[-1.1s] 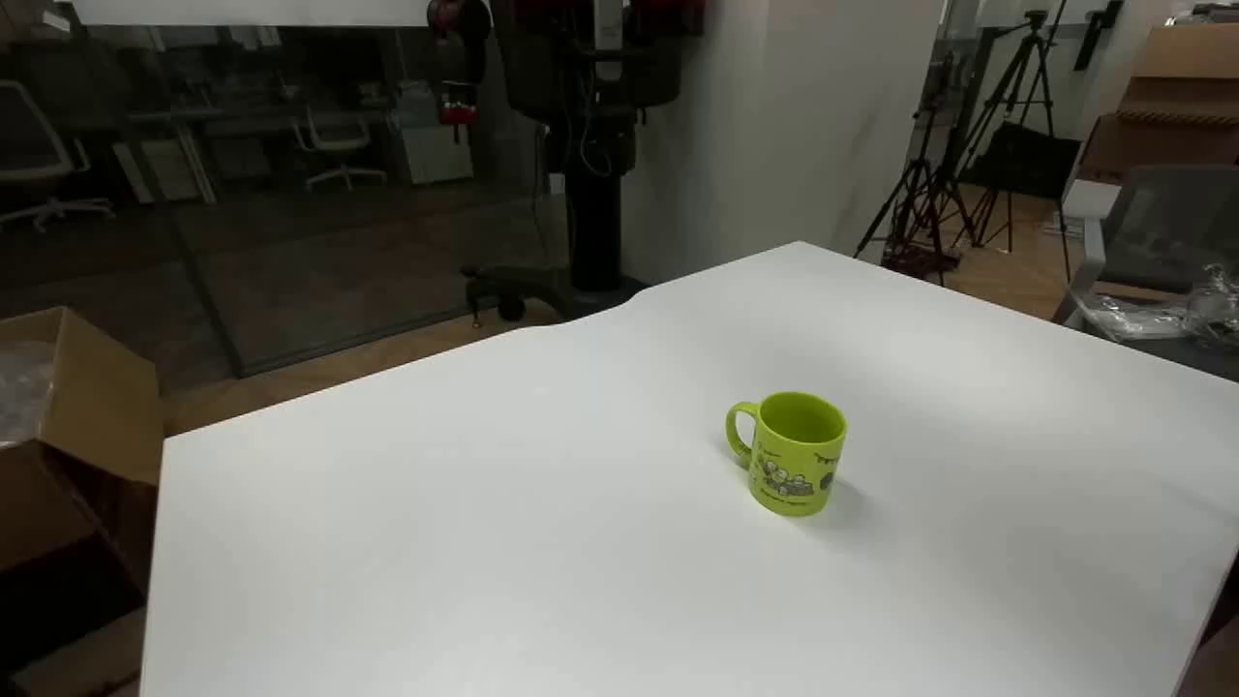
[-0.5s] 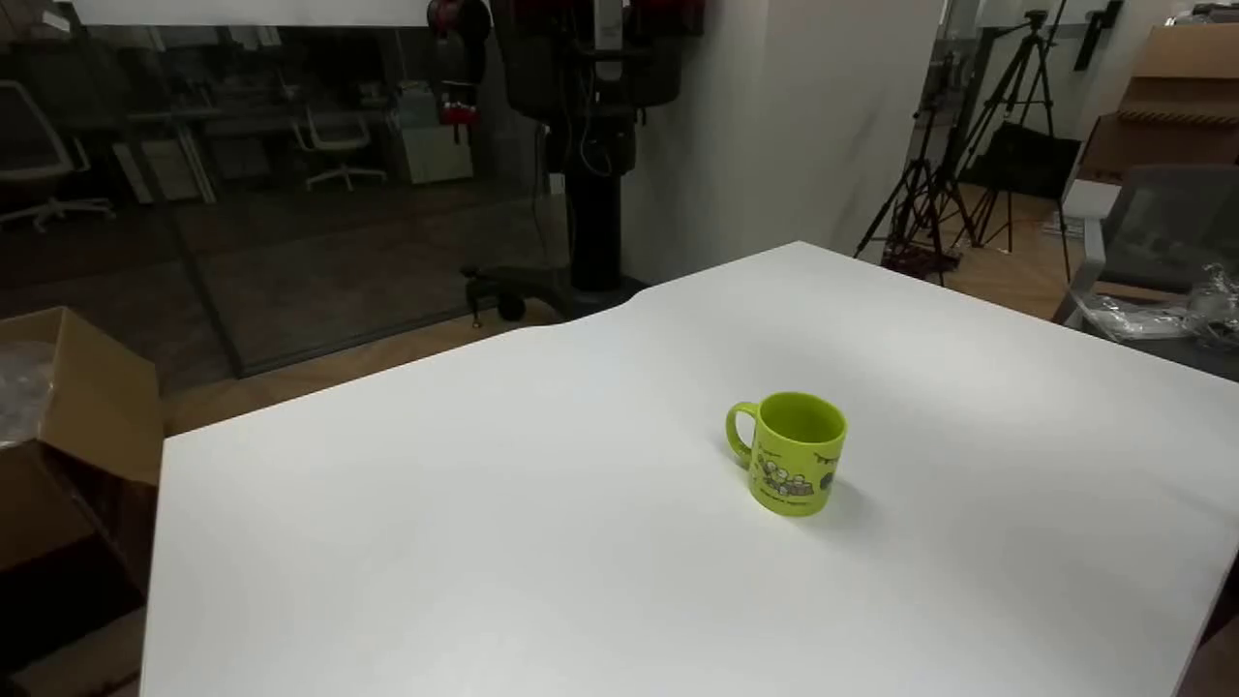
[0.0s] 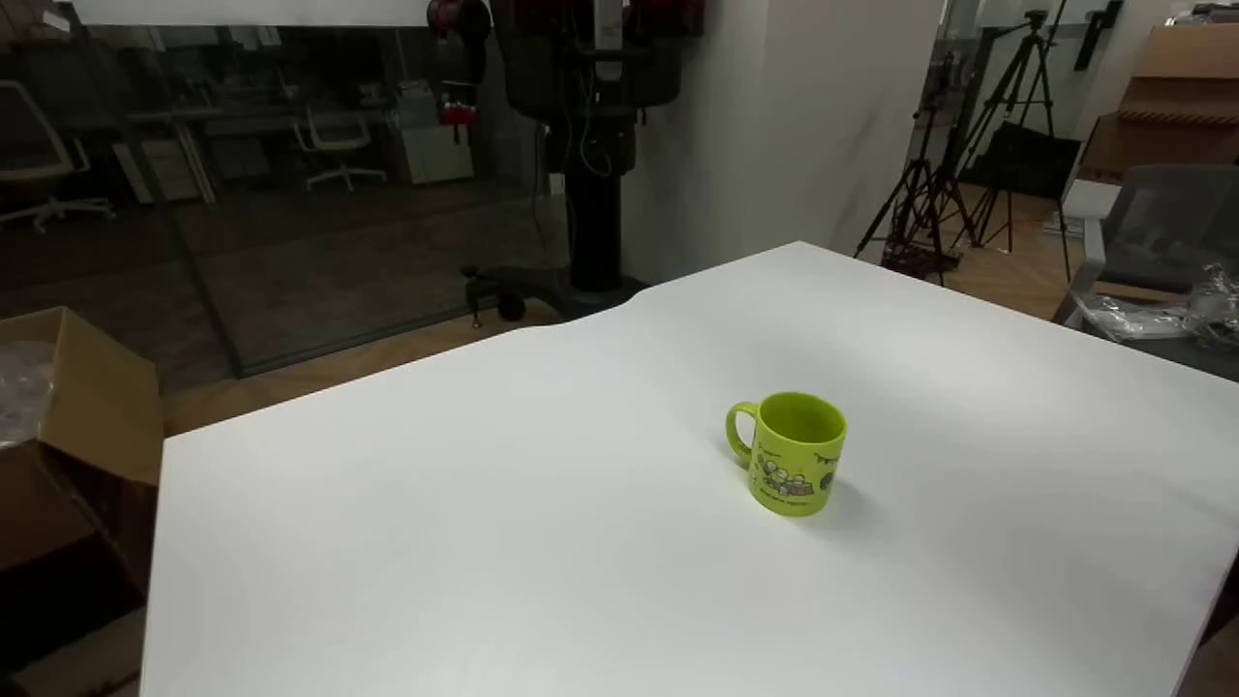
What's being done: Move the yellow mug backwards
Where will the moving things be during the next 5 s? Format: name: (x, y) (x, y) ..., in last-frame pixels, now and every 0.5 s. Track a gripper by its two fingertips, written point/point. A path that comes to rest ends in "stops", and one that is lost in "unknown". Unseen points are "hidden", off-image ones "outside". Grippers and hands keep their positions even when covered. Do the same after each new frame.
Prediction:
gripper: outside (1118, 5)/(1016, 14) (976, 176)/(891, 193) (963, 195)/(880, 214) (920, 279)/(849, 308) (879, 337)/(822, 379) (859, 350)/(804, 393) (822, 368)/(760, 399) (819, 381)/(755, 407) stops

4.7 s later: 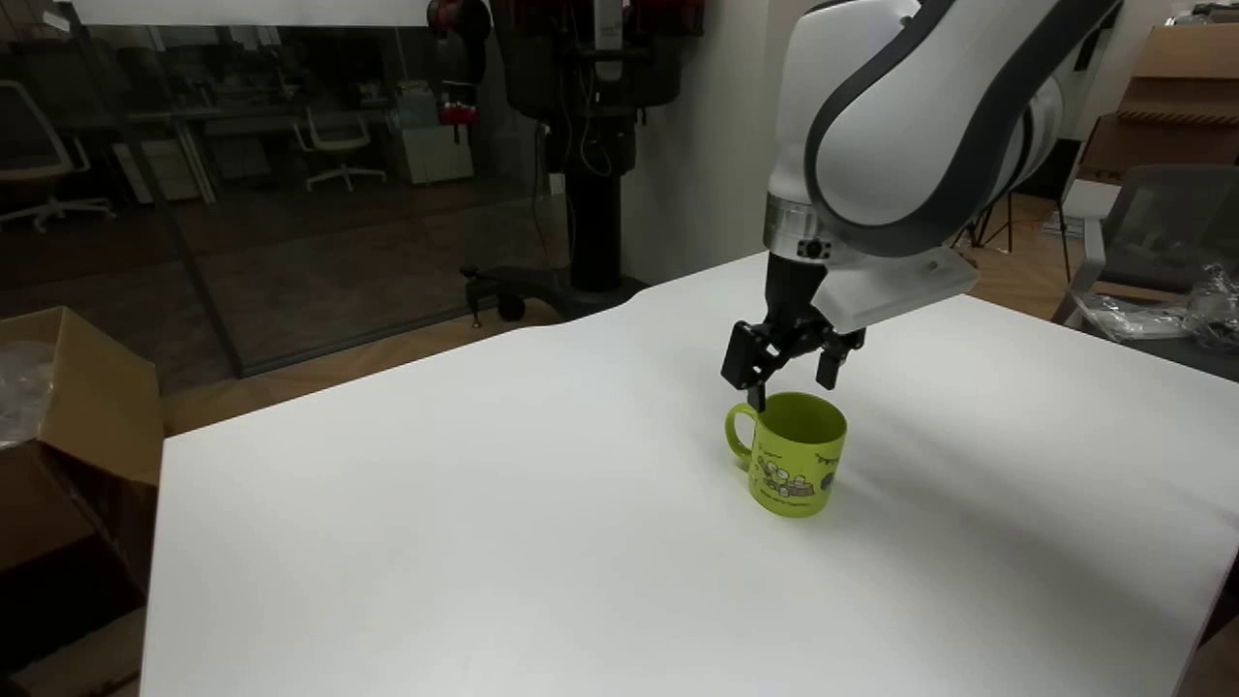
yellow-green mug: (792, 453) (792, 455) (792, 455) (795, 455) (802, 455) (798, 470) (781, 445) (769, 413) (779, 368) (776, 356) (761, 346)
gripper: (820, 385)/(755, 409) (851, 396)/(783, 419) (888, 410)/(817, 428) (884, 414)/(834, 422) (848, 432)/(835, 435) (837, 441)/(831, 443) (836, 440)/(829, 443) (808, 396)/(800, 397) (826, 353)/(819, 352) (814, 350)/(806, 348) (792, 343)/(786, 340)

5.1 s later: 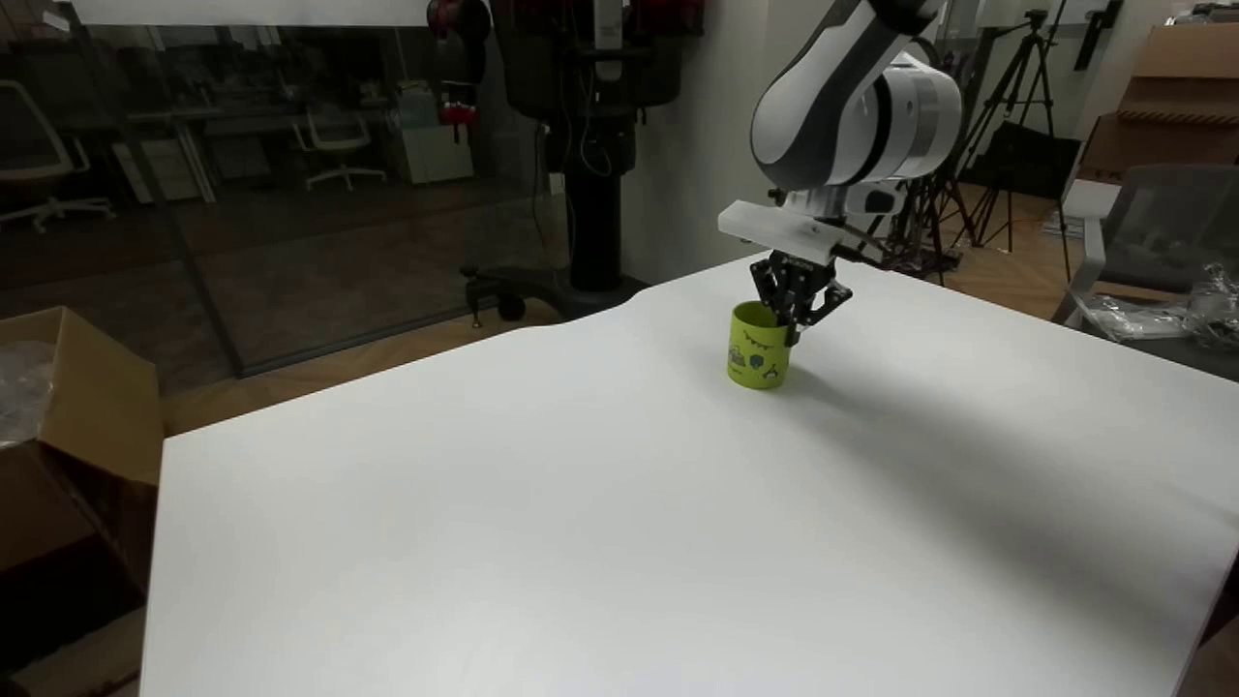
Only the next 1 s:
gripper: (792, 344)/(782, 339) (793, 341)/(758, 320) (794, 317)/(743, 284)

